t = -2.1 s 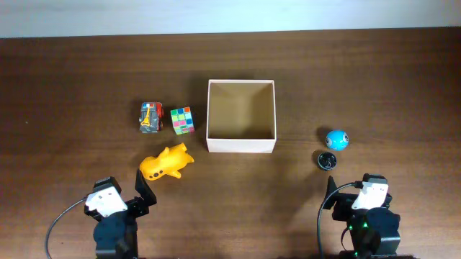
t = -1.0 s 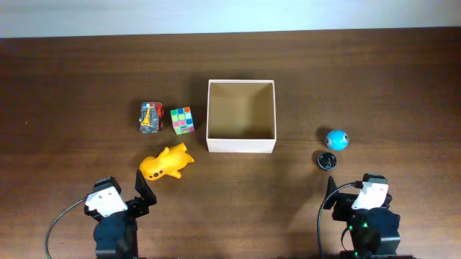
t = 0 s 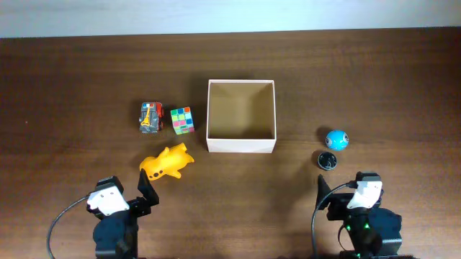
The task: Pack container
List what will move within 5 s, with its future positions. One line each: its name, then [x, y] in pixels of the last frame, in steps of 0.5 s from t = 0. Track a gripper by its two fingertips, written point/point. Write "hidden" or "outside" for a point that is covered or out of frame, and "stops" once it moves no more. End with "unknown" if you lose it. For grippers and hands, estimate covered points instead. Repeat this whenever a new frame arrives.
grey and red toy truck: [151, 117] [151, 117] [151, 117] [151, 117] [151, 117] [148, 116] [205, 70] [223, 98] [228, 109] [230, 114] [231, 115]
robot's left gripper: [107, 183]/[142, 171] [95, 156]/[134, 143] [113, 99]/[150, 93] [131, 109]/[164, 111] [141, 121]/[161, 125] [140, 118]/[157, 121] [196, 73]/[215, 78] [216, 98]/[235, 99] [216, 106]/[234, 107] [214, 107]/[235, 108] [241, 103]/[246, 103]
robot's right gripper: [320, 176]/[356, 175] [325, 165]/[363, 165] [319, 132]/[356, 135] [312, 137]/[347, 140] [312, 137]/[347, 141] [312, 140]/[347, 143] [312, 141]/[347, 145] [312, 142]/[347, 146] [312, 143]/[347, 146] [313, 145]/[348, 149] [315, 146]/[350, 149]

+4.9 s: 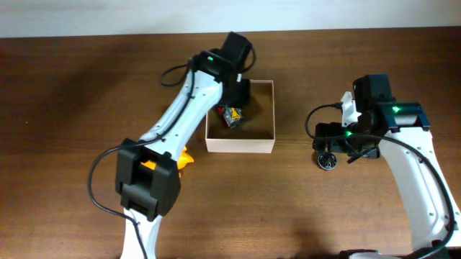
grey and red toy truck: [230, 114] [233, 115] hidden hidden hidden [218, 108] [218, 108] [218, 108] [218, 108] [218, 108] hidden
multicoloured puzzle cube: hidden [182, 120] [182, 120] [182, 120] [182, 120] [182, 120] [184, 121] [184, 124] [196, 71] hidden [256, 100]
robot's left gripper: [234, 101]/[240, 102] [249, 123]/[252, 124] [236, 121]/[239, 122] [232, 115]/[252, 117] [198, 89]/[228, 93] [164, 95]/[191, 92] [176, 123]/[196, 119] [176, 126]/[194, 123] [193, 72]/[213, 71] [244, 90]/[263, 95] [248, 97]/[266, 101]

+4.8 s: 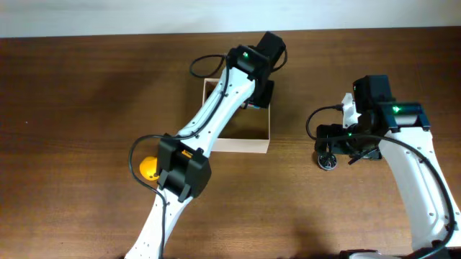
yellow animal toy: [166, 162] [166, 162] [166, 162] [166, 162] [166, 162] [166, 162] [166, 163] [195, 127] [224, 102] [245, 118] [249, 124]
robot's left gripper: [244, 96]/[262, 101] [245, 99]/[270, 103] [234, 85]/[261, 90] [197, 60]/[233, 71] [157, 119]/[190, 127] [150, 154]/[177, 159] [159, 164]/[175, 167] [163, 145]/[167, 145] [229, 96]/[231, 99] [241, 116]/[244, 120] [237, 113]/[251, 131]

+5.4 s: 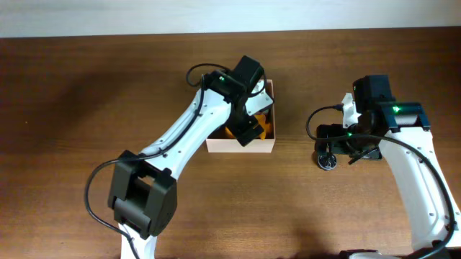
blue ball with eyes: hidden hidden hidden hidden [337, 140] [337, 140] [337, 140] [336, 140] [336, 140] [297, 108] [274, 89]
robot's left gripper: [232, 113]/[252, 137] [248, 113]/[250, 116] [258, 126]/[263, 132] [249, 105]/[263, 122] [191, 86]/[213, 98] [90, 83]/[121, 85] [88, 109]/[127, 104] [93, 116]/[131, 111] stops
robot's right gripper: [317, 148]/[353, 151] [317, 148]/[353, 151] [317, 148]/[353, 151] [317, 147]/[353, 150] [317, 134]/[352, 140] [336, 127]/[369, 140] [329, 129]/[360, 141] [327, 134]/[354, 143] [329, 137]/[341, 141] [321, 103]/[330, 105] [246, 85]/[256, 84]

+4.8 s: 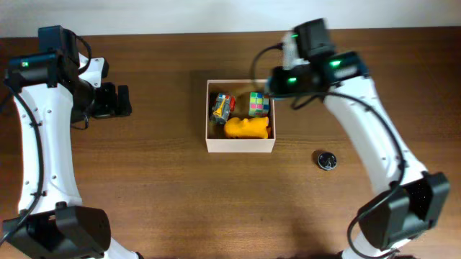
blue ball with eyes: [274, 89] hidden hidden [241, 95] stops
small black round cap: [327, 160] [327, 160] [327, 160] [327, 160] [327, 160] [327, 160] [327, 160] [327, 160] [328, 157] hidden [223, 130]
robot's right gripper: [270, 85]/[279, 84] [233, 87]/[245, 85] [246, 99]/[274, 95] [339, 99]/[368, 107] [319, 143]/[341, 151] [316, 158]/[336, 166] [319, 156]/[336, 162] [318, 158]/[332, 163] [320, 146]/[334, 151] [262, 111]/[277, 110] [226, 121]/[251, 113]

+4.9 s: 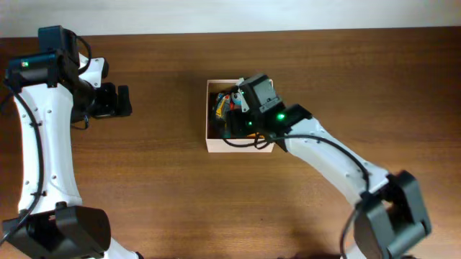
robot's left gripper: [93, 116]/[131, 111] [93, 116]/[131, 111] [93, 116]/[131, 111] [93, 116]/[131, 111] [93, 116]/[131, 111] [93, 116]/[131, 111] [93, 116]/[131, 111] [93, 116]/[131, 111] [93, 116]/[131, 111] [90, 104]/[128, 100] [93, 93]/[138, 101]
robot's right gripper: [226, 120]/[250, 114] [235, 110]/[267, 100] [271, 119]/[314, 106] [346, 135]/[403, 127] [370, 154]/[423, 158] [337, 173]/[378, 175] [329, 179]/[367, 181] [327, 181]/[365, 182] stops

